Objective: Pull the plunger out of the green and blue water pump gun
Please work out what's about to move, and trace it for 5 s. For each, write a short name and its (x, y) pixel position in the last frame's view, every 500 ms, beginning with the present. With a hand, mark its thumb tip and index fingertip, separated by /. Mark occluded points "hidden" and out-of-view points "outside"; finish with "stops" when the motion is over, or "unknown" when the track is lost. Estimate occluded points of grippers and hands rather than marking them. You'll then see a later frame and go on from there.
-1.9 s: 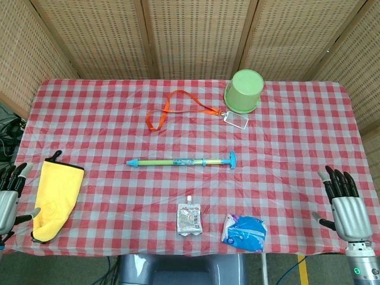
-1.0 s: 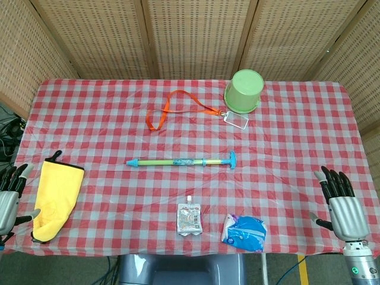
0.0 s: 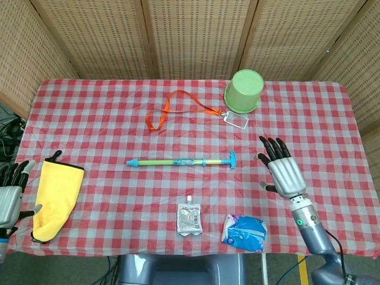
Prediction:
green and blue water pump gun: (182, 162) (182, 162) (182, 162) (182, 162) (182, 162) (182, 162) (182, 162) (184, 162) (189, 160) (192, 164) (192, 157)
left robot hand: (41, 206)/(34, 161) (42, 205)/(35, 161) (43, 205)/(37, 161) (45, 206)/(42, 162) (46, 205)/(42, 162) (47, 205)/(44, 162) (49, 205)/(46, 162) (55, 199)/(51, 155) (71, 184)/(68, 143) (102, 172)/(101, 140) (123, 169)/(122, 142)
right robot hand: (261, 183)/(255, 157) (236, 177)/(229, 152) (227, 170)/(222, 152) (220, 170)/(213, 153) (220, 169)/(214, 152) (221, 168)/(215, 154) (222, 167)/(216, 155) (226, 166)/(221, 153) (230, 162)/(227, 149) (233, 161)/(229, 147) (233, 159)/(230, 145)

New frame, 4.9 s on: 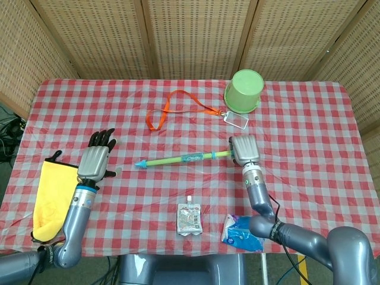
green and blue water pump gun: (192, 157) (192, 156) (195, 153) (196, 152) (197, 152) (197, 153) (197, 153) (197, 153) (199, 152) (200, 150) (201, 147)
left robot hand: (121, 169)/(119, 141) (132, 168)/(133, 144) (143, 165)/(144, 144) (151, 163)/(152, 144) (154, 162)/(155, 145) (156, 160)/(157, 146) (157, 159)/(158, 147) (157, 159)/(157, 147) (153, 159)/(152, 148) (145, 159)/(145, 148) (139, 159)/(138, 148)
right robot hand: (233, 159)/(230, 145) (233, 159)/(230, 145) (235, 157)/(234, 144) (237, 157)/(236, 144) (238, 157)/(237, 144) (239, 158)/(237, 144) (239, 158)/(237, 145) (239, 158)/(238, 145) (242, 156)/(241, 143) (249, 153)/(249, 140) (259, 150)/(259, 136)

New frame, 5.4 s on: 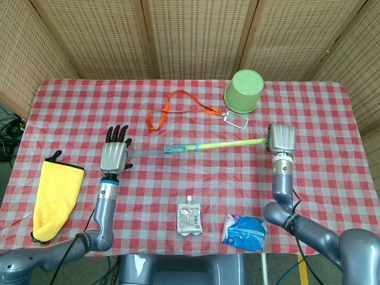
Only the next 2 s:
green and blue water pump gun: (203, 146) (207, 145) (211, 148) stops
left robot hand: (135, 159)/(134, 148) (131, 159)/(131, 148) (131, 161)/(133, 142) (130, 164)/(130, 133) (129, 164)/(125, 134)
right robot hand: (267, 147)/(268, 133) (278, 145)/(280, 132) (286, 149)/(288, 134) (293, 155)/(296, 129) (294, 157)/(303, 119)

